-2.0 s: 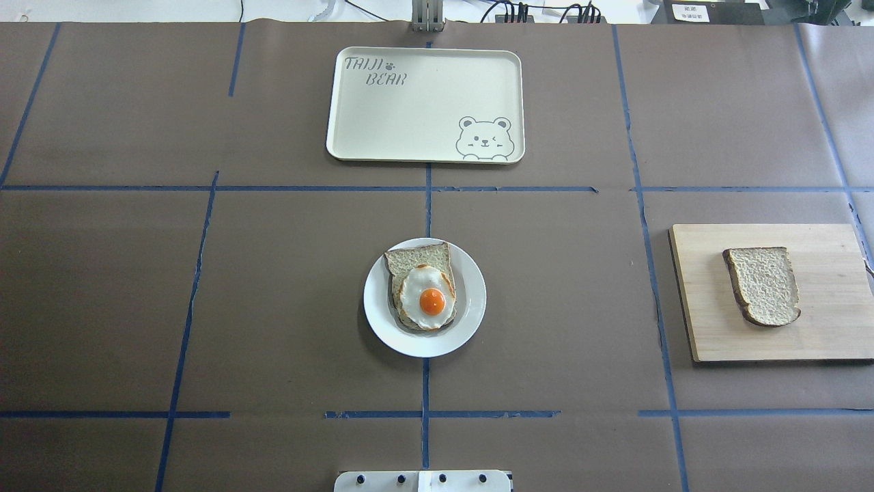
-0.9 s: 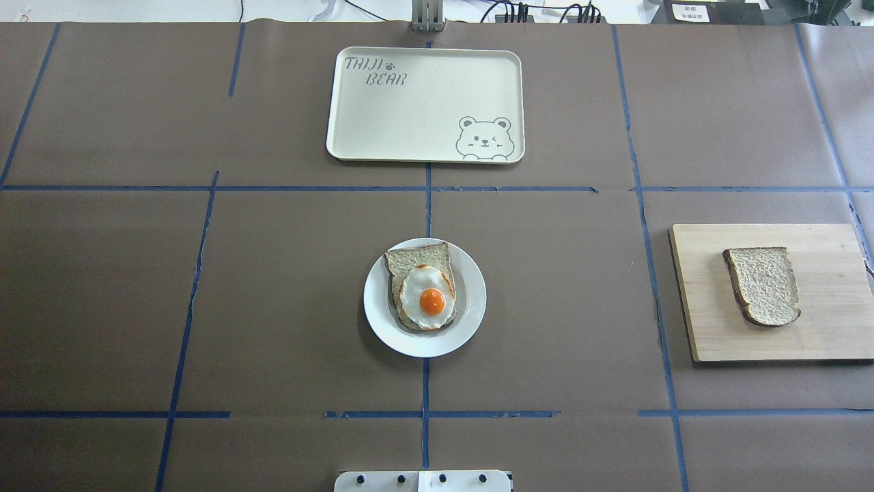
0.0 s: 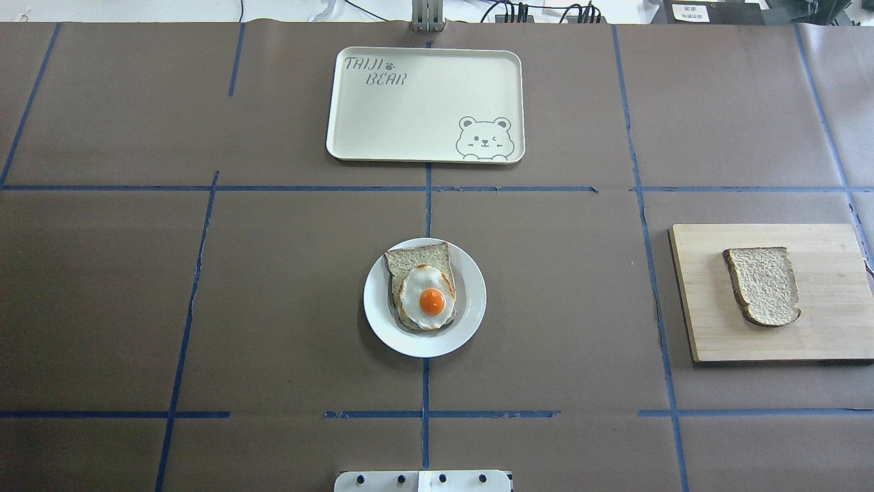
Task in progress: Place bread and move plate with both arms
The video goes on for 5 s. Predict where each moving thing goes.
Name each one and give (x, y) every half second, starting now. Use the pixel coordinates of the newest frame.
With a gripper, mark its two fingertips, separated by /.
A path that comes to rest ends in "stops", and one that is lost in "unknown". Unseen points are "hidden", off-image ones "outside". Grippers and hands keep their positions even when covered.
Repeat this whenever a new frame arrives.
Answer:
plain bread slice: (762, 286) (762, 286) (762, 286) (762, 286) (762, 286) (762, 286) (762, 286) (762, 286) (760, 286) (742, 284) (665, 280)
robot's left gripper: outside outside (97, 257)/(135, 257) (152, 264)/(193, 261) (160, 255)/(202, 252) (161, 246)/(203, 244) (159, 243)/(201, 241) (157, 241)/(199, 239) stops
robot's right gripper: outside outside outside outside (846, 260)/outside (807, 264)/(850, 269) (788, 274)/(825, 280) (777, 278)/(807, 283) (785, 281)/(789, 282) (776, 279)/(778, 280) (724, 252)/(725, 252)

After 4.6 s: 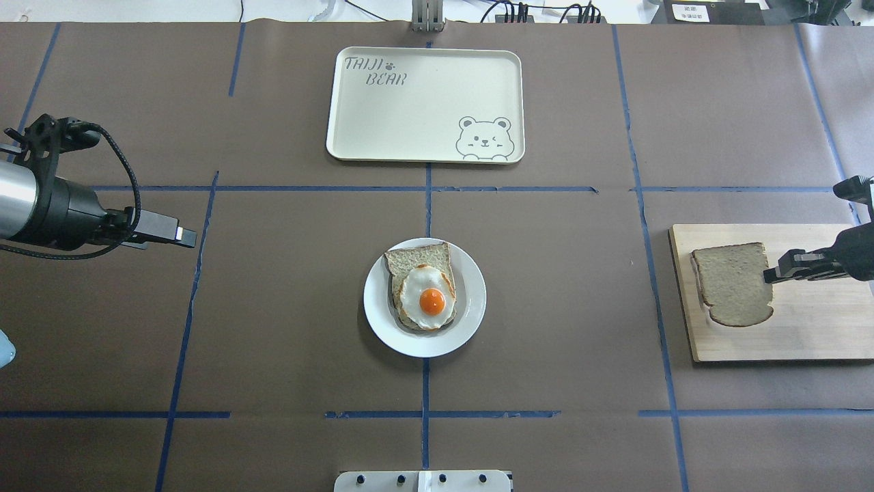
plain bread slice: (733, 283) (637, 279) (541, 275) (453, 273) (439, 279) (425, 286) stops
robot's left gripper: (153, 241)/(195, 239) (151, 242)/(194, 240) (152, 242)/(194, 240) (151, 242)/(194, 240) (151, 242)/(192, 241) (149, 245)/(191, 243) (148, 246)/(191, 245) (148, 246)/(190, 245) (148, 246)/(190, 245) (158, 254)/(201, 252) (252, 295)/(296, 279)
robot's right gripper: (766, 276)/(768, 276) (703, 240)/(704, 240) (600, 222)/(601, 222) (480, 261)/(480, 261) (449, 276)/(450, 276) (452, 276)/(453, 276) (454, 273)/(455, 273) (453, 279)/(454, 279) (455, 278)/(457, 278) (446, 270)/(474, 271) (497, 244)/(536, 249)

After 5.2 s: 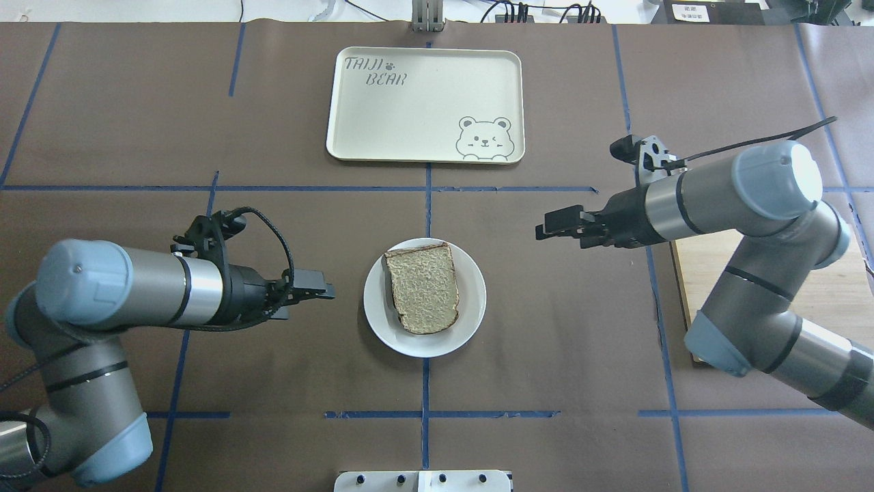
plain bread slice: (422, 288) (422, 288) (422, 288) (422, 288) (422, 288) (422, 288) (422, 288) (422, 288) (423, 286) (432, 250) (440, 176)
white round plate: (425, 297) (425, 297) (425, 297) (425, 297) (425, 297) (425, 297) (425, 297) (425, 297) (425, 295) (434, 259) (444, 184)
bread slice with fried egg: (421, 287) (421, 287) (421, 287) (421, 287) (421, 287) (421, 287) (421, 287) (421, 287) (422, 285) (429, 248) (437, 175)
robot's left gripper: (291, 308)/(332, 289) (334, 317)/(360, 289) (349, 328)/(368, 301) (351, 333)/(366, 309) (365, 330)/(378, 310) (372, 327)/(382, 313) (378, 325)/(386, 314) (389, 320)/(395, 312) (393, 312)/(394, 311) (399, 287)/(400, 286) (412, 207)/(413, 205)
robot's right gripper: (539, 233)/(579, 241) (612, 229)/(655, 241) (635, 235)/(679, 248) (639, 237)/(683, 250) (641, 239)/(685, 251) (645, 241)/(690, 254) (648, 242)/(692, 255) (650, 243)/(695, 256) (650, 243)/(695, 256) (653, 245)/(698, 258) (672, 253)/(718, 267)

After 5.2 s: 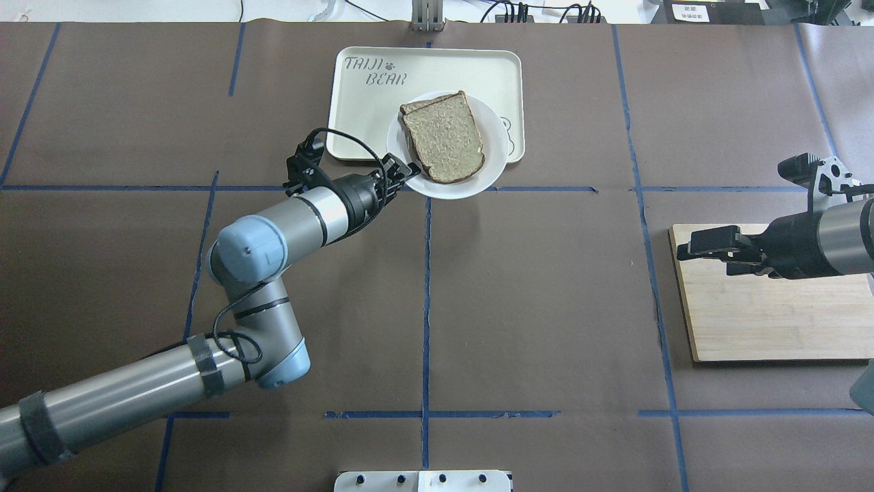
plain bread slice: (444, 138) (429, 88) (421, 86) (423, 87) (425, 93) (424, 100) stops
white round plate: (448, 145) (432, 94) (423, 91) (426, 92) (427, 99) (427, 106) stops
bread slice with fried egg: (441, 137) (426, 88) (418, 86) (420, 87) (422, 93) (421, 100) stops
robot's left gripper: (417, 166)/(418, 164) (404, 113)/(405, 111) (399, 111)/(400, 109) (405, 113)/(406, 111) (412, 123)/(413, 121) (404, 136)/(408, 127) (390, 140)/(398, 125) (359, 135)/(369, 118) (279, 127)/(297, 110) (106, 122)/(133, 117) outside
robot's right gripper: (680, 253)/(726, 267) (694, 250)/(740, 265) (699, 250)/(745, 265) (702, 252)/(748, 268) (702, 252)/(749, 268) (702, 250)/(748, 266) (701, 250)/(747, 266) (704, 249)/(750, 265) (732, 240)/(779, 255) (810, 228)/(858, 236) outside

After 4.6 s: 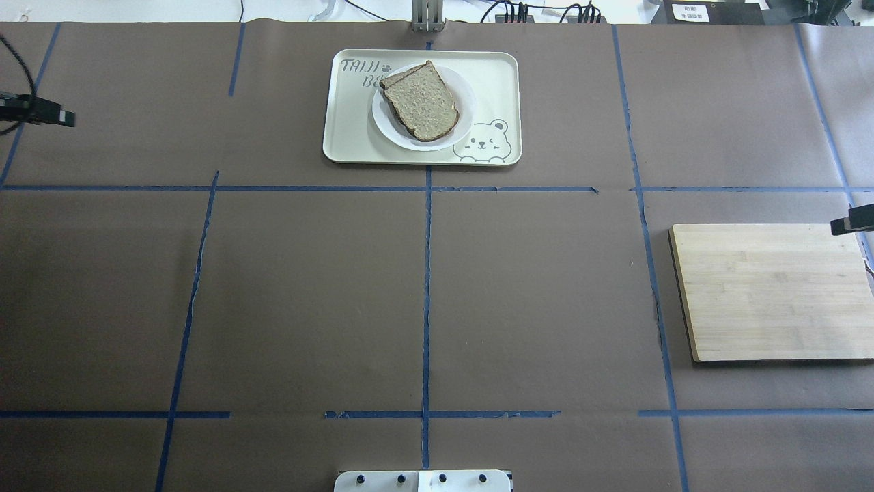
robot's left gripper: (49, 118)/(79, 119) outside outside outside outside outside outside outside outside outside outside
robot's right gripper: (834, 229)/outside outside outside outside outside outside outside outside outside outside outside

